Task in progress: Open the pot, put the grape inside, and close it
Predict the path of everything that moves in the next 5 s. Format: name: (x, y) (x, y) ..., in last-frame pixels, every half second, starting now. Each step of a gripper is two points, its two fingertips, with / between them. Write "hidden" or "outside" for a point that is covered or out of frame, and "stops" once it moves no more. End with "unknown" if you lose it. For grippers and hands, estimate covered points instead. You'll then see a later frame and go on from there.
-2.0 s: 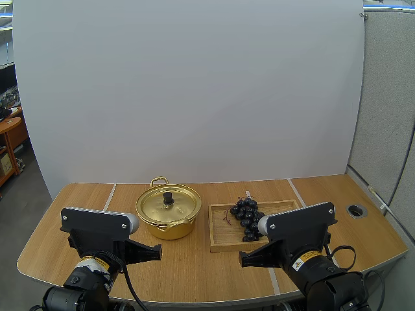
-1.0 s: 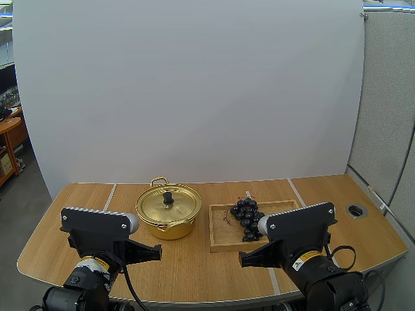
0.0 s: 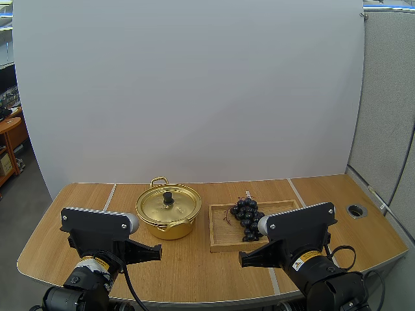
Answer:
left gripper: (115, 218)/(119, 219) (115, 218)/(119, 219) (114, 215)/(118, 215) (101, 173)/(105, 175) (89, 136)/(94, 138) (106, 131)/(110, 133) (119, 141)/(124, 144) (130, 153)/(135, 156) (142, 165)/(146, 169) (156, 158)/(161, 168) (165, 169)/(177, 180)
right gripper: (276, 222)/(279, 222) (276, 222)/(279, 222) (276, 220)/(280, 219) (276, 181)/(280, 180) (285, 148)/(289, 146) (279, 156)/(283, 154) (270, 167)/(274, 166) (262, 177)/(266, 176) (253, 187)/(257, 186) stops

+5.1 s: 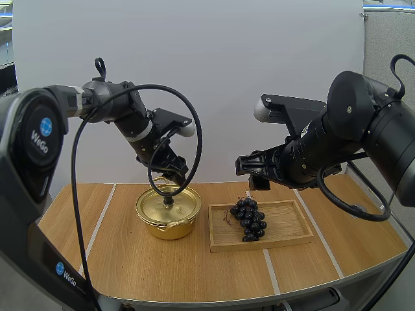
gold pot lid with black knob: (168, 204) (168, 204) (168, 204) (168, 201) (161, 141) (149, 45) hidden hidden hidden hidden hidden
bunch of dark grapes: (249, 218) (249, 218) (249, 218) (249, 218) (249, 218) (249, 218) (249, 218) (249, 218) (249, 218) (249, 218) (249, 208)
left gripper: (166, 174)/(180, 184) (163, 187)/(177, 197) (161, 195)/(177, 206) (165, 193)/(172, 199) (157, 134)/(164, 139) (145, 40)/(152, 44) outside outside outside outside outside
right gripper: (251, 189)/(255, 189) (251, 189)/(255, 189) (251, 189)/(255, 189) (251, 189)/(255, 189) (250, 189)/(256, 189) (249, 189)/(256, 189) (245, 196)/(275, 195) (239, 205)/(270, 204) (237, 205)/(265, 203) (237, 218)/(263, 215) (238, 205)/(259, 202)

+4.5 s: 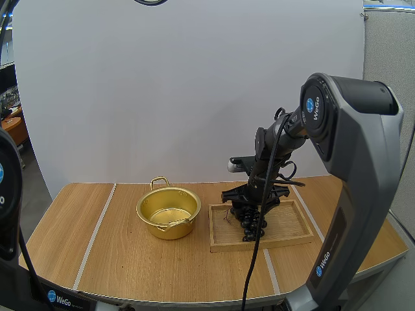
bunch of dark grapes: (249, 218) (249, 208) (249, 197) (241, 183) (198, 163) (168, 183) (168, 203) (171, 209) (173, 209) stops
right gripper: (237, 218)/(263, 215) (238, 205)/(259, 202) (240, 192)/(256, 190) (232, 176)/(244, 173) (188, 156)/(201, 153) (159, 178)/(171, 174) (160, 202)/(172, 198) (163, 211)/(174, 207) (157, 212)/(180, 204) (154, 199)/(183, 189) (156, 168)/(186, 159)

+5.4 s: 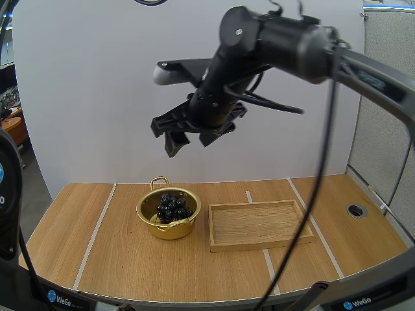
gold pot lid with black knob: hidden hidden hidden hidden hidden hidden (135, 3) (146, 59) (160, 117) (167, 169) (172, 188)
left gripper: outside outside outside outside outside outside (128, 1)/(137, 5) (141, 51)/(150, 56) (156, 108)/(164, 114) (163, 161)/(170, 166) (168, 181)/(176, 186)
right gripper: (171, 157)/(204, 146) (204, 146)/(217, 143) (237, 170)/(244, 167) (257, 182)/(262, 179) (260, 195)/(265, 192) (258, 205)/(263, 202) (257, 206)/(262, 203) (255, 208)/(260, 205) (248, 214)/(253, 212) stops

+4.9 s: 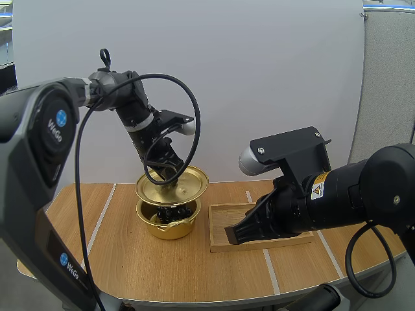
gold pot lid with black knob: (172, 186) (173, 197) (170, 205) stops
left gripper: (168, 178)/(175, 183) (169, 190)/(176, 195) (166, 198)/(174, 203) (164, 197)/(174, 204) (159, 181)/(176, 194) (154, 113)/(168, 126) (141, 13)/(150, 41) outside (75, 32)/(84, 35) (69, 105)/(76, 107) (94, 165)/(99, 166)
right gripper: (247, 214)/(252, 211) (247, 214)/(252, 211) (247, 214)/(252, 211) (247, 214)/(252, 211) (247, 214)/(252, 211) (247, 214)/(252, 211) (247, 214)/(252, 211) (247, 215)/(252, 213) (251, 208)/(255, 205) (275, 163)/(279, 161) (278, 158)/(282, 156)

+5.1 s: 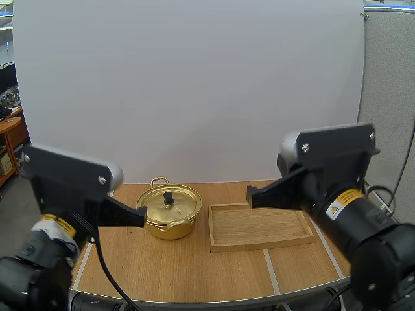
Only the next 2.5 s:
left gripper: (101, 176)/(106, 178) (113, 188)/(119, 189) (113, 203)/(117, 204) (112, 218)/(116, 219) stops
right gripper: (278, 159)/(282, 157) (282, 201)/(286, 200) (282, 211)/(286, 210) (283, 221)/(287, 220) (283, 221)/(287, 220) (276, 224)/(279, 223)

